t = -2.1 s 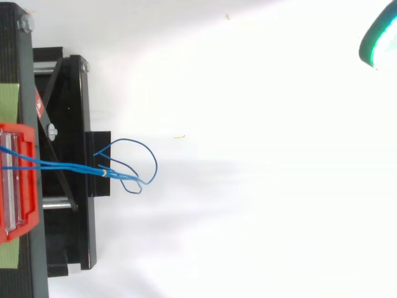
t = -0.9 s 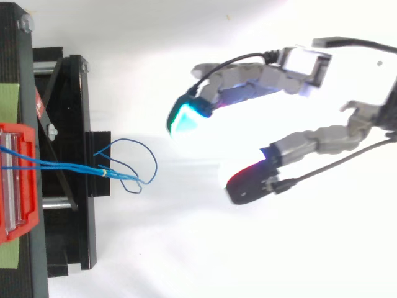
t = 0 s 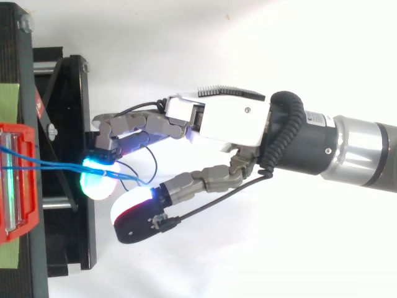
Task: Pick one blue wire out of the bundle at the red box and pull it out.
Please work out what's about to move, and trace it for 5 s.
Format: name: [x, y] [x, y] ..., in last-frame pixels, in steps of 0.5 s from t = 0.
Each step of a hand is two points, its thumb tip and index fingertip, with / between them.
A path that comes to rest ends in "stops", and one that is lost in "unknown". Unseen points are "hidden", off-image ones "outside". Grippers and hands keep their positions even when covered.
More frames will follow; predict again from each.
blue wire: [99, 169] [99, 169] [99, 169] [99, 169] [99, 169] [99, 169] [98, 169] [98, 169] [96, 166] [97, 163] [102, 159]
blue wire: [87, 169] [87, 169] [87, 169] [87, 169] [87, 169] [87, 169] [87, 169] [87, 168] [85, 166] [86, 163] [91, 160]
blue wire: [83, 171] [83, 171] [83, 171] [83, 171] [83, 171] [83, 171] [83, 171] [83, 170] [82, 168] [84, 166] [88, 163]
robot hand with glowing fingertips: [115, 217]/[97, 192] [100, 215]/[83, 192] [103, 194]/[90, 177] [107, 174]/[97, 161] [107, 188]/[96, 174] [106, 198]/[95, 184] [100, 192]/[90, 183] [96, 188]/[86, 185] [96, 183]/[85, 187] [100, 180]/[89, 185] [107, 176]/[99, 183]

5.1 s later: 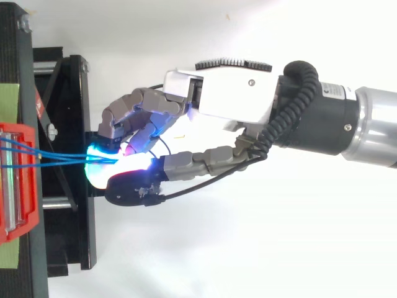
blue wire: [103, 158] [115, 155] [114, 146] [113, 138] [111, 131] [109, 126] [98, 133] [96, 139] stops
blue wire: [92, 160] [103, 155] [102, 147] [102, 139] [100, 133] [98, 127] [88, 135] [86, 141] stops
blue wire: [89, 162] [99, 157] [99, 149] [98, 141] [96, 135] [94, 130] [84, 137] [82, 143] stops
robot hand with glowing fingertips: [109, 175]/[101, 183] [113, 185]/[104, 179] [114, 177]/[107, 169] [116, 168]/[110, 160] [117, 155]/[111, 146] [119, 141]/[112, 131] [120, 129]/[113, 124] [129, 140]/[122, 131] [118, 141]/[109, 126] [112, 150]/[102, 134] [108, 162]/[98, 147]

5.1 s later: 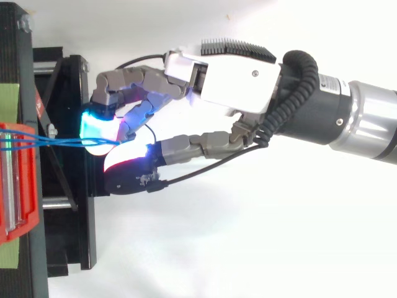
blue wire: [96, 140] [96, 151] [96, 152] [97, 151] [97, 153] [98, 141] [107, 139] [103, 139] [99, 139] [98, 140] [97, 144]
blue wire: [86, 142] [86, 152] [86, 154] [87, 153] [87, 155] [87, 143] [94, 141] [91, 141] [88, 141] [87, 143] [86, 149]
blue wire: [82, 145] [82, 155] [82, 155] [83, 155] [83, 156] [83, 147] [91, 143] [87, 143] [84, 143] [83, 144] [82, 146]
robot hand with glowing fingertips: [107, 164]/[97, 149] [108, 172]/[98, 163] [110, 170]/[101, 163] [115, 168]/[107, 161] [115, 173]/[108, 169] [115, 161]/[104, 173] [112, 177]/[103, 164] [114, 162]/[106, 154] [117, 147]/[109, 145] [119, 144]/[110, 140] [116, 155]/[105, 148]

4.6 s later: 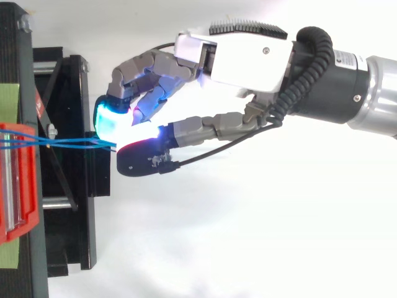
blue wire: [98, 141] [96, 146] [96, 154] [95, 161] [94, 162] [97, 165] [107, 167] [117, 165] [123, 161] [126, 165] [131, 182]
blue wire: [87, 144] [85, 151] [84, 160] [84, 168] [82, 171] [87, 175] [95, 177] [100, 176] [98, 171] [93, 171] [103, 178]
blue wire: [83, 144] [82, 147] [81, 153] [80, 160] [79, 162] [84, 167] [91, 170] [97, 167] [95, 162] [89, 162] [98, 176]
robot hand with glowing fingertips: [119, 146]/[110, 140] [114, 158]/[104, 151] [113, 173]/[100, 164] [115, 180]/[99, 175] [115, 180]/[99, 180] [123, 183]/[108, 184] [136, 184]/[121, 185] [143, 183]/[128, 184] [141, 178]/[126, 181] [135, 181]/[117, 185] [146, 199]/[121, 189]

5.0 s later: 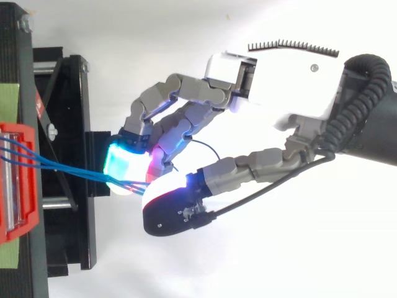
blue wire: [130, 182] [135, 185] [134, 183] [132, 183] [130, 183] [135, 180] [140, 178] [133, 195] [136, 201] [144, 204] [153, 207]
blue wire: [103, 178] [104, 180] [100, 179] [101, 180] [103, 182] [102, 181] [102, 183] [93, 201] [90, 203] [91, 205] [95, 200]
blue wire: [98, 176] [99, 178] [96, 176] [97, 177] [99, 180] [98, 180] [98, 182] [83, 176] [78, 173] stops
robot hand with glowing fingertips: [146, 199]/[121, 189] [148, 206]/[125, 192] [141, 197]/[127, 191] [142, 198]/[127, 192] [147, 204]/[127, 192] [140, 195]/[127, 188] [141, 196]/[131, 188] [147, 215]/[132, 203] [142, 213]/[133, 210] [140, 213]/[135, 214] [155, 217]/[148, 217]

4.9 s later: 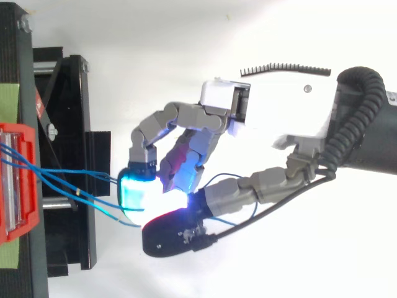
blue wire: [149, 209] [170, 198] [181, 184] [180, 166] [179, 152] stops
blue wire: [94, 205] [100, 181] [102, 163] [101, 154] [97, 148] [91, 150] [92, 149] stops
robot hand with glowing fingertips: [145, 219]/[140, 219] [193, 208]/[183, 209] [219, 194]/[207, 195] [221, 178]/[207, 179] [221, 165]/[207, 165] stops

